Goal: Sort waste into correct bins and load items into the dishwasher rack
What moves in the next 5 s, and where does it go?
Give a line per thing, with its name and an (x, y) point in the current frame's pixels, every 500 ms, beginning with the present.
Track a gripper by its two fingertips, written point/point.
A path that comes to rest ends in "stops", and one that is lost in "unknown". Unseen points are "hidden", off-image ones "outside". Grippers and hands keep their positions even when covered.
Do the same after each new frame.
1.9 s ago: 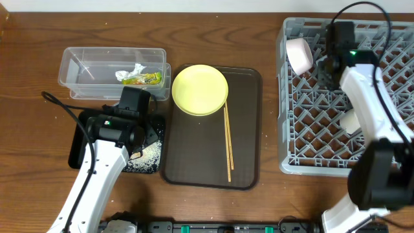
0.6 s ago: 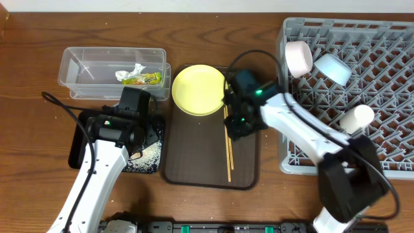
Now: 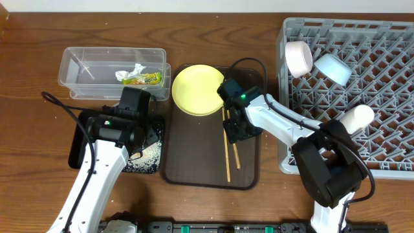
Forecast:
wooden chopstick: (232, 135) (243, 131) (253, 115) (297, 103) (300, 116) (296, 125) stops
wooden chopstick: (226, 144) (226, 144) (226, 144) (226, 144) (226, 144) (226, 144) (226, 144) (228, 145) (239, 136) (282, 100) (301, 107)
robot's right gripper: (233, 139)/(247, 134) (243, 137)/(244, 137) (259, 119)/(259, 119) (309, 105)/(309, 105) (296, 115)/(305, 114) (275, 89)/(288, 88) (223, 131)/(235, 126) (224, 146)/(231, 144) (234, 142)/(234, 142) (286, 96)/(286, 96) (299, 104)/(302, 104)

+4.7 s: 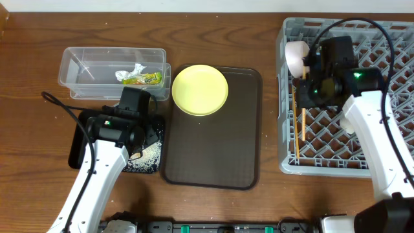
wooden chopstick: (304, 100) (299, 112) (295, 122) stops
yellow plate: (200, 90) (200, 90) (200, 90) (200, 90) (216, 83) (242, 72) (269, 60) (289, 71) (309, 82) (329, 93) (325, 99)
robot's right gripper: (303, 97)/(303, 97) (294, 104)/(305, 104) (276, 79)/(290, 78) (223, 80)/(239, 73) (226, 92)/(232, 91) (248, 77)/(248, 77) (308, 52)/(308, 52) (370, 77)/(370, 77) (370, 82)/(370, 82) (353, 74)/(359, 73) (318, 74)/(337, 71)

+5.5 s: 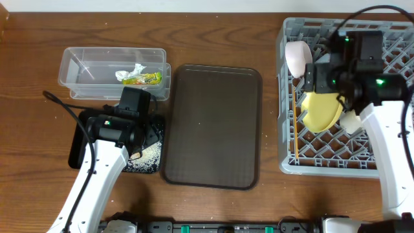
robot's left gripper: (124, 148)/(148, 135) (128, 152)/(155, 143) (130, 168)/(159, 161) (132, 163)/(165, 156) stops
robot's right gripper: (306, 76)/(341, 76) (317, 104)/(352, 112) (311, 122)/(346, 129) (313, 151)/(351, 156) (313, 155)/(350, 160) (316, 156)/(354, 160) (315, 146)/(356, 145) (310, 126)/(350, 124) (303, 133)/(340, 131) stops

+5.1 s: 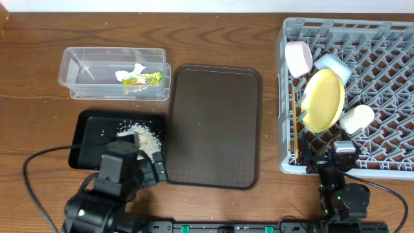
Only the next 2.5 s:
robot's left gripper: (127, 166)/(159, 157) (105, 159)/(140, 151) (111, 136)/(142, 130) stops

